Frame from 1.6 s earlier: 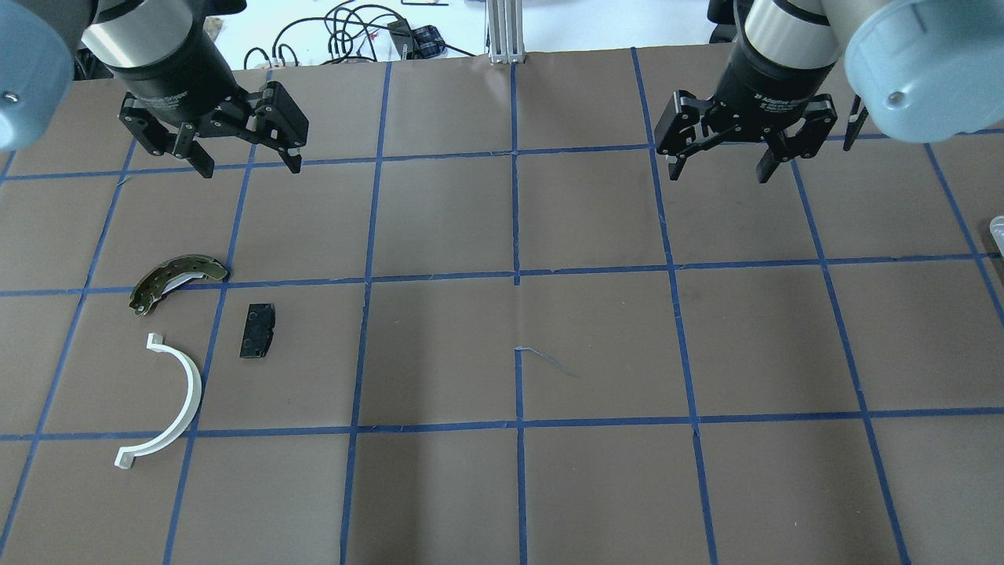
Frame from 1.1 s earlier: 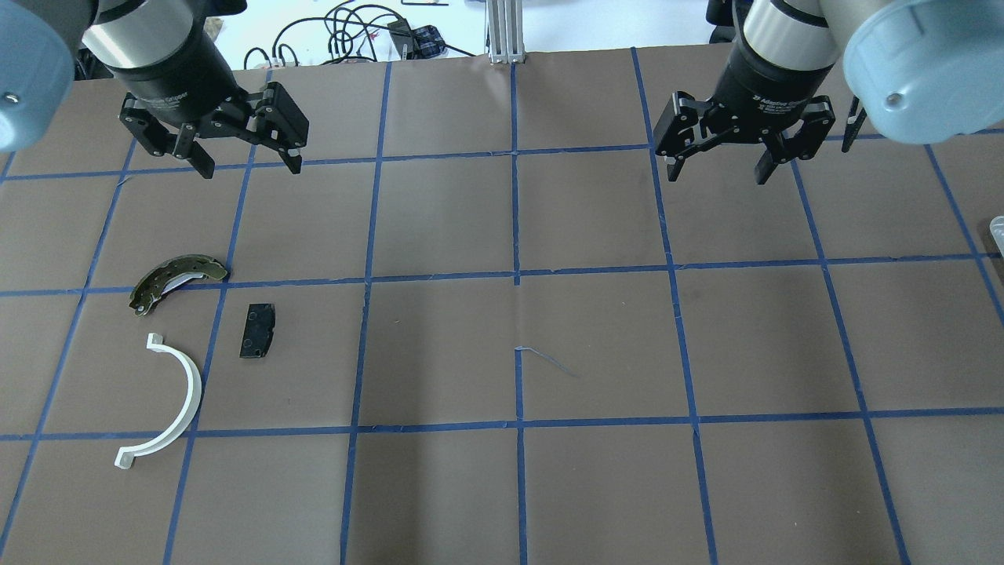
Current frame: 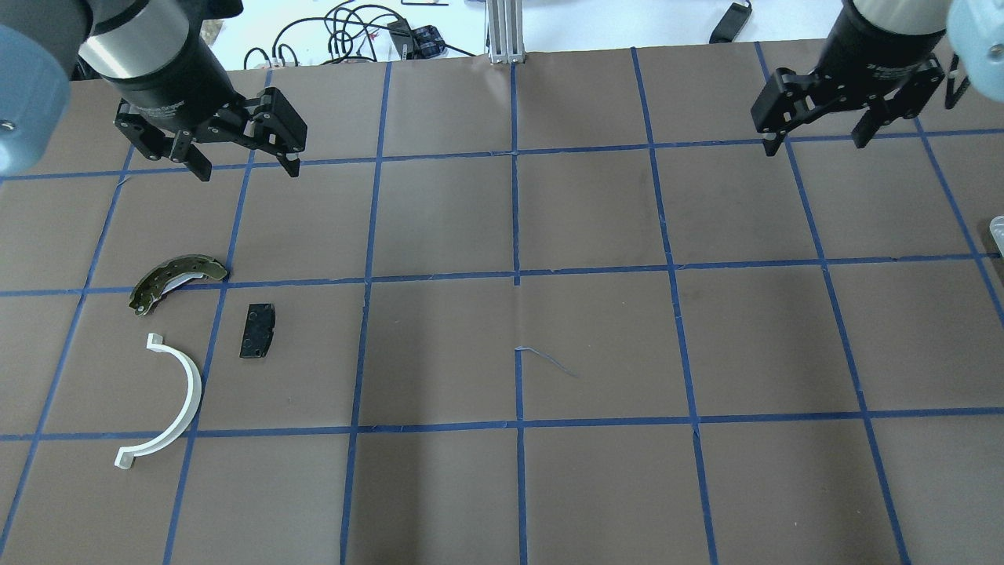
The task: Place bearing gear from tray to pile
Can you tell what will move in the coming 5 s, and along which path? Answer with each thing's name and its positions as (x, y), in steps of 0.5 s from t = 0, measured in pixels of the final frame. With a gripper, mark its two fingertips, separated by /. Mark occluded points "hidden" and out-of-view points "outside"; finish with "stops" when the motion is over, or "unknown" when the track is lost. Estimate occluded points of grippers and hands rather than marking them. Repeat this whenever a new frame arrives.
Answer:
robot's right gripper: (766, 150)/(849, 143) (880, 156)/(953, 132) outside outside outside outside outside outside outside outside outside

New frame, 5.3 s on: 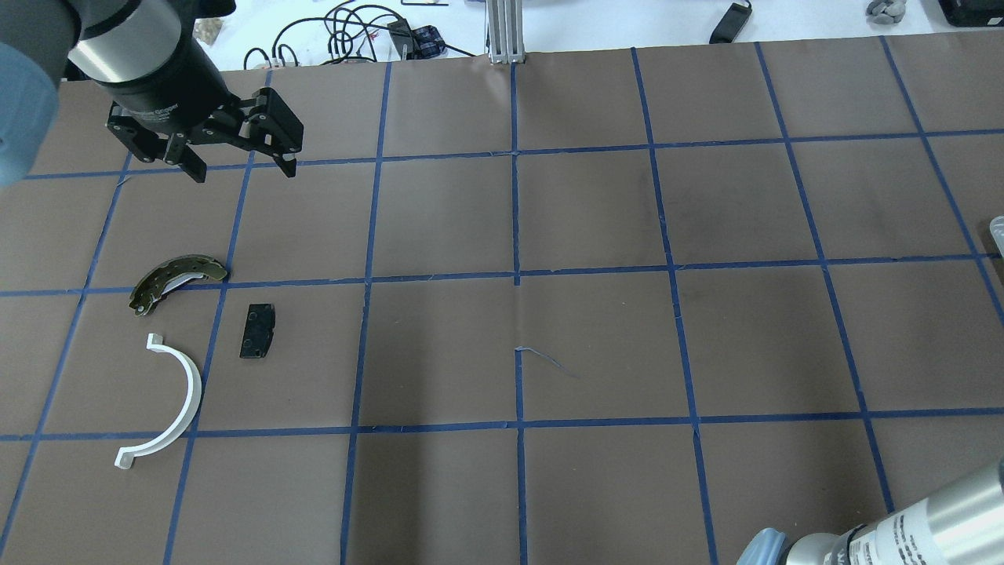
small black bearing gear: hidden (841, 188) (705, 203) (572, 248) (498, 291) (488, 306) stops
robot's left gripper: (209, 175)/(291, 170) (208, 174)/(290, 170) (208, 175)/(290, 171) (208, 176)/(290, 172) (207, 176)/(289, 172) (208, 177)/(289, 173) (228, 198)/(306, 191) (336, 251)/(401, 245) (400, 290)/(460, 289) (436, 301)/(492, 303) (448, 307)/(502, 309)
robot's right gripper: outside (854, 190)/(869, 184) (698, 204)/(714, 201) (568, 249)/(584, 248) (490, 292)/(505, 293) (480, 297)/(505, 299) (556, 250)/(616, 244) (700, 218)/(763, 201) (835, 214)/(893, 193) (975, 233)/outside outside

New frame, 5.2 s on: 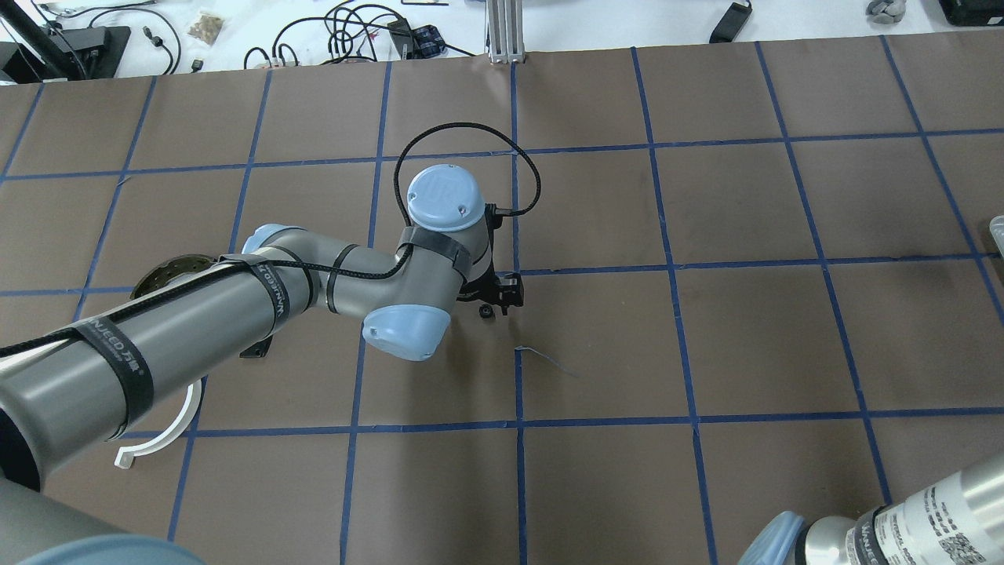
small black bearing gear: (486, 311) (486, 311) (486, 311) (486, 311) (483, 306) (453, 294) (370, 278) (261, 271) (214, 294) (224, 303) (232, 312)
small black bearing gear: hidden hidden hidden hidden hidden hidden hidden hidden (965, 227) (783, 243) (624, 282)
robot's left gripper: (450, 308)/(503, 309) (453, 307)/(501, 309) (455, 308)/(503, 309) (467, 305)/(504, 306) (477, 304)/(494, 305) (453, 291)/(471, 291) (368, 272)/(386, 272) (247, 269)/(265, 269) (212, 291)/(230, 292) (220, 300)/(237, 300) (218, 301)/(242, 301)
robot's right gripper: outside outside outside outside outside outside outside outside (965, 228)/(980, 224) (772, 242)/(788, 239) (606, 285)/(622, 285)

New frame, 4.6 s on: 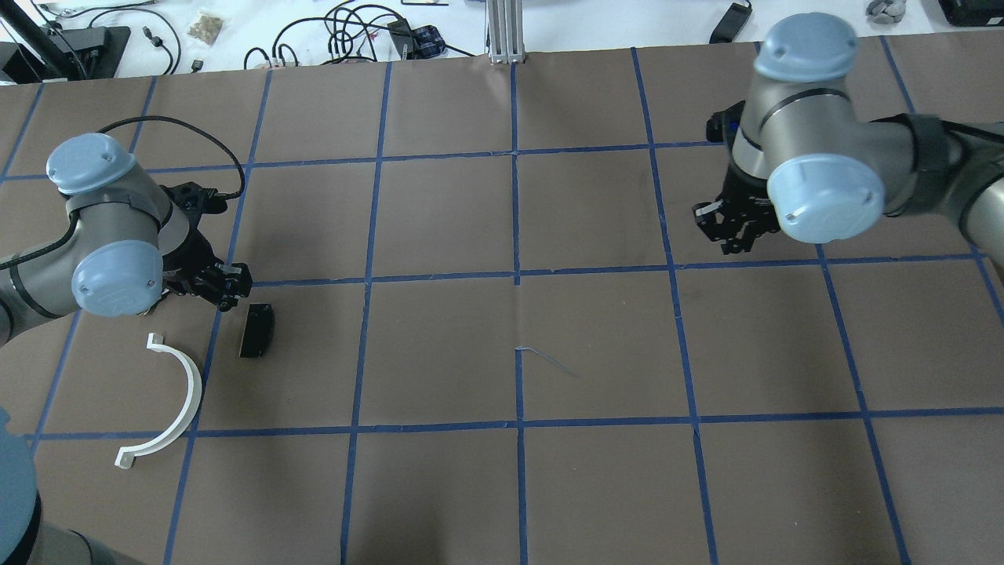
small black bearing gear: (733, 248) (580, 295) (537, 311) (505, 323) stops
robot's left gripper: (221, 302)/(238, 302) (212, 298)/(244, 299) (203, 281)/(258, 283) (233, 264)/(292, 262) (288, 265)/(349, 257) (345, 276)/(405, 265) (427, 289)/(485, 277) (465, 315)/(520, 306) (475, 318)/(522, 313) (478, 319)/(522, 315) (486, 317)/(513, 315)
robot's right gripper: (725, 250)/(741, 248) (570, 297)/(586, 298) (515, 316)/(530, 318) (499, 314)/(530, 318) (510, 277)/(568, 277) (613, 216)/(676, 204) (679, 194)/(748, 180) (710, 176)/(787, 159) (729, 158)/(815, 145) (685, 165)/(770, 166) (674, 172)/(756, 174)

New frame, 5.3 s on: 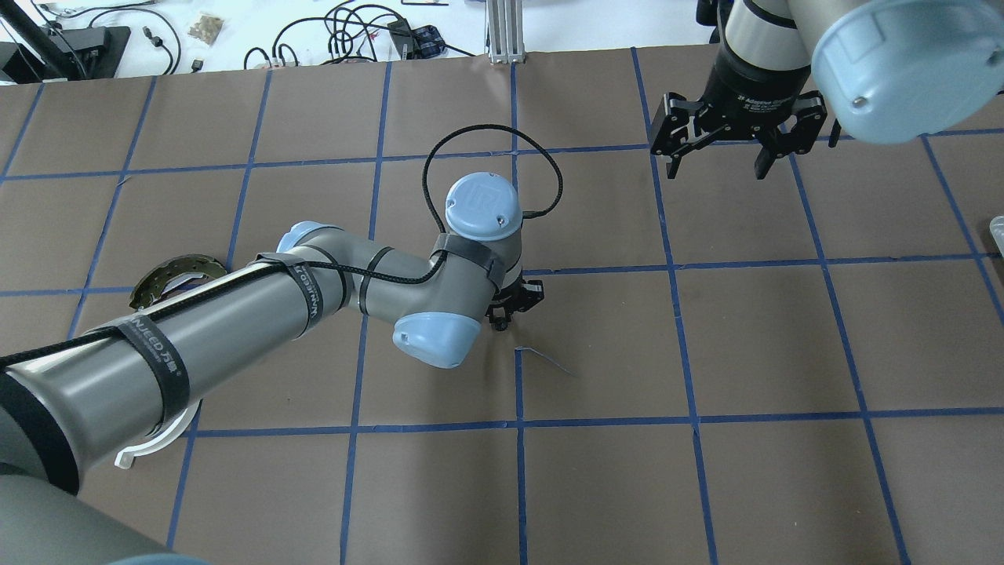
small black bearing gear: (500, 322) (428, 311) (355, 300) (279, 310) (230, 328) (225, 335) (231, 341) stops
robot's left gripper: (493, 317)/(506, 316) (483, 302)/(496, 301) (379, 287)/(392, 288) (262, 305)/(275, 307) (226, 324)/(238, 325) (221, 329)/(233, 330) (205, 328)/(243, 330) (189, 303)/(247, 306) (215, 240)/(284, 236) (261, 205)/(338, 200) (267, 192)/(345, 189)

